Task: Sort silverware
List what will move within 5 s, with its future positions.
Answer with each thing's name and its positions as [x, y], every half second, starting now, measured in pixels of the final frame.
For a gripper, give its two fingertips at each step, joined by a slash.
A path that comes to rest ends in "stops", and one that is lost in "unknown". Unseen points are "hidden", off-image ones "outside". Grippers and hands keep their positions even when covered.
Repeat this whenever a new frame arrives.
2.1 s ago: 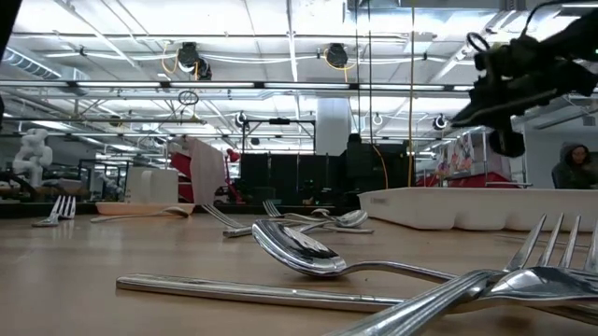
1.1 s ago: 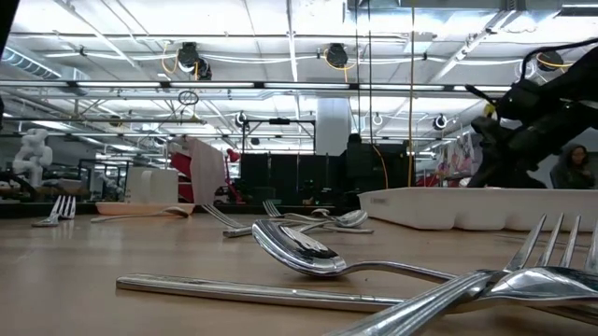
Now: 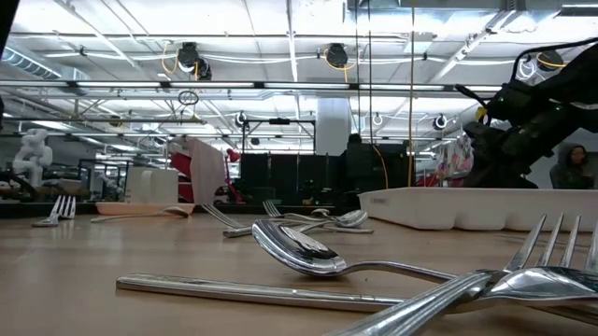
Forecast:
robot's right gripper: [464, 202]/[468, 206] [446, 138]/[452, 146] [472, 47]/[472, 60] outside outside outside outside [591, 35]/[575, 58] outside outside outside

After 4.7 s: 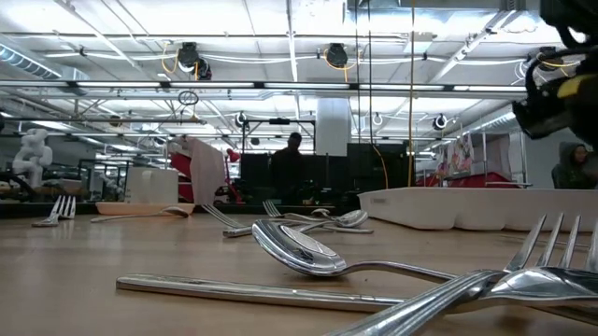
slim silver utensil: hidden hidden hidden hidden [530, 127] [438, 149] [403, 184] hidden hidden hidden hidden
robot's right gripper: outside outside outside [575, 143]/[578, 146] [470, 117]/[472, 120] [398, 140]/[400, 142] [373, 171]/[375, 172] [388, 195]/[392, 196] [371, 177]/[390, 186] [439, 72]/[439, 93] [485, 49]/[474, 77]

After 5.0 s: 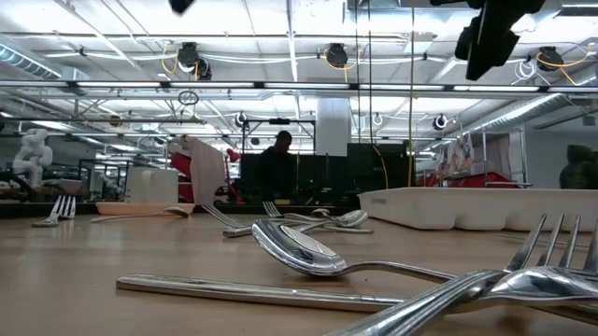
robot's left gripper: outside [262, 101]/[261, 101] [294, 162]/[288, 164] [289, 191]/[283, 193] [290, 214]/[283, 215] [294, 205]/[287, 206] [295, 209]/[291, 210] [290, 187]/[290, 186] [290, 124]/[290, 125] [286, 116]/[286, 117] [265, 157]/[272, 152]
robot's right gripper: [485, 49]/[474, 77] [543, 39]/[527, 69] [581, 16]/[559, 54] [585, 0]/[563, 43] [553, 2]/[538, 42] outside/[528, 36] outside/[526, 33] outside/[524, 33] outside/[529, 33] outside/[567, 31] outside/[581, 38]

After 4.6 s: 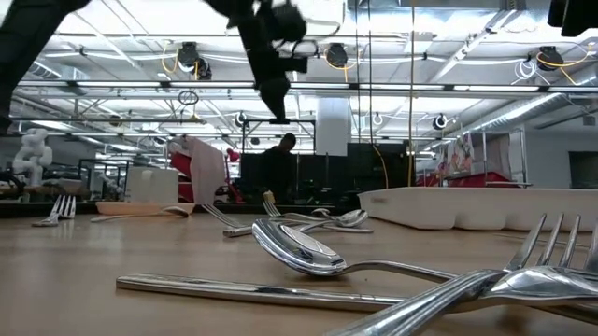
silver fork: [299, 216] [299, 216] [299, 216] [304, 217] [304, 186] [294, 96] [336, 25] [360, 63] [384, 111] [411, 155] [426, 171]
robot's left gripper: [282, 124]/[282, 125] [264, 166]/[273, 160] [260, 205]/[270, 201] [273, 218]/[275, 217] [284, 177]/[284, 177] [269, 76]/[269, 76] [310, 29]/[310, 29] [359, 57]/[359, 57] [379, 114]/[379, 114] [398, 134]/[398, 134] [409, 141]/[409, 141]
robot's right gripper: outside/[573, 34] outside/[581, 42] outside/[584, 41] outside/[591, 41] outside outside outside outside outside outside outside

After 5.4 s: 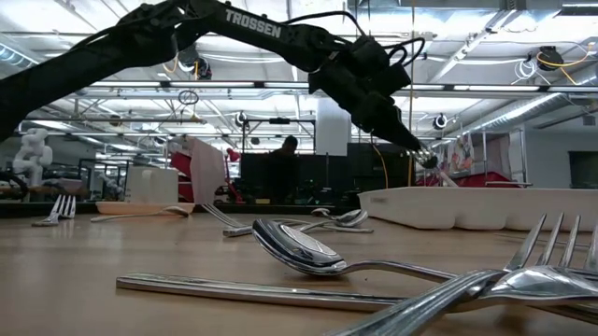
silver fork: [440, 174] [445, 177] [441, 181] [425, 191] [417, 197] [416, 197] [416, 197] [418, 197] [420, 198] hidden hidden
robot's left gripper: [420, 145]/[420, 145] [424, 151]/[424, 151] [420, 155]/[420, 155] [402, 171]/[402, 171] [409, 160]/[410, 162] [370, 130]/[376, 126] [364, 173]/[371, 170] [384, 179]/[390, 176] [405, 171]/[411, 168] [410, 164]/[416, 161] [418, 165]/[425, 162]

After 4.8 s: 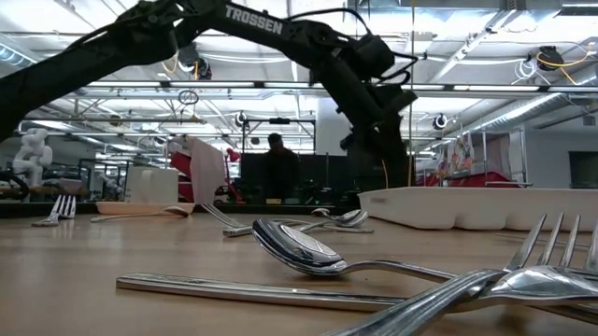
robot's left gripper: [401, 164]/[408, 161] [425, 175]/[432, 172] [421, 197]/[427, 196] [424, 197]/[424, 197] [425, 194]/[425, 194] [422, 196]/[430, 196] [425, 204]/[425, 204] [421, 160]/[421, 160] [335, 63]/[337, 60] [270, 17]/[272, 15] [245, 28]/[247, 25]
robot's right gripper: outside outside outside outside outside outside outside outside [477, 104]/[501, 103] [427, 142]/[447, 139] [445, 171]/[438, 167]

